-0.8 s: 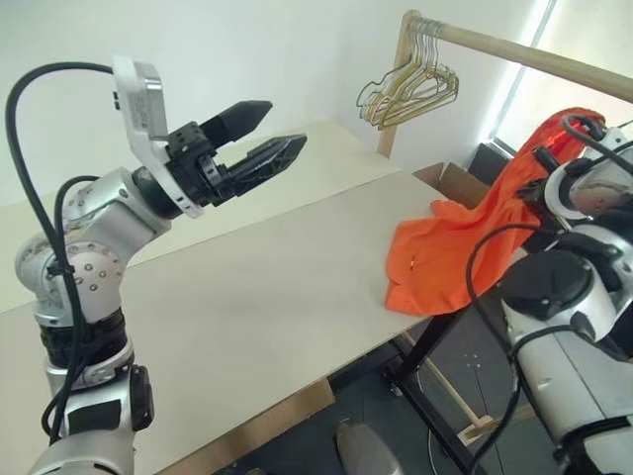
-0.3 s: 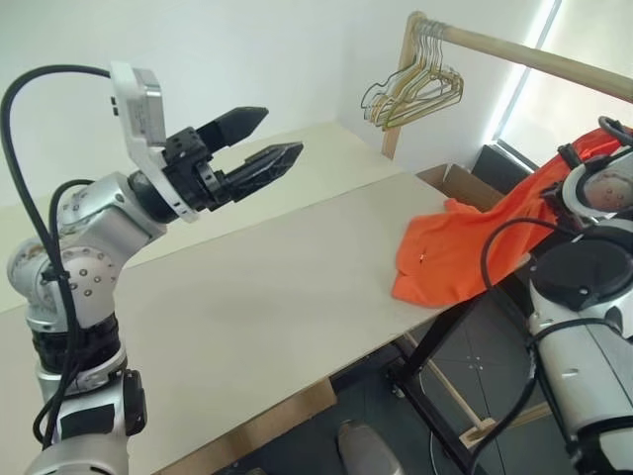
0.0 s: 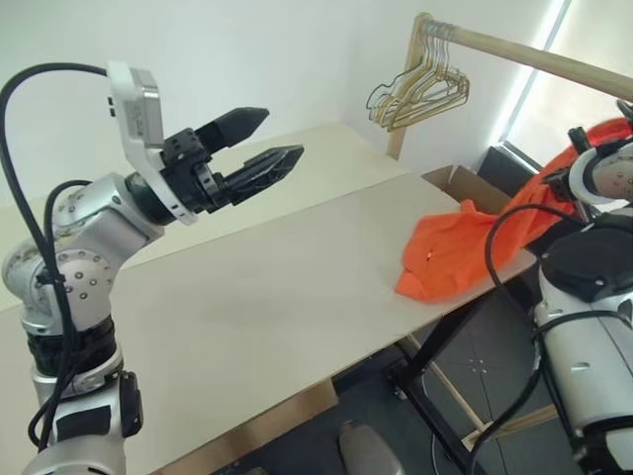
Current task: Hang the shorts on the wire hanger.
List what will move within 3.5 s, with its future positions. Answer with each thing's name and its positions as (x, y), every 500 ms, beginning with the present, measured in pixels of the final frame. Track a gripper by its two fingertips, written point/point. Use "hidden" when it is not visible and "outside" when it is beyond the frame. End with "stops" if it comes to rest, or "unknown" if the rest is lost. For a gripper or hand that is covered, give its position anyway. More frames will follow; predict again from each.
orange shorts: (497, 230) (504, 242) (505, 249) (506, 254) (509, 258) (529, 277) (563, 307) (575, 315)
left gripper: (269, 112)/(304, 147) (272, 115)/(306, 150) (271, 119)/(304, 155) (271, 122)/(304, 159) (265, 140)/(298, 178) (239, 187)/(272, 226) (216, 229)/(249, 268) (213, 239)/(246, 279)
right gripper: (600, 161)/(594, 168) (618, 186)/(612, 193) (618, 189)/(605, 206) (618, 191)/(600, 214) outside (467, 89)/(420, 112) (371, 203)/(354, 240) (365, 210)/(350, 247)

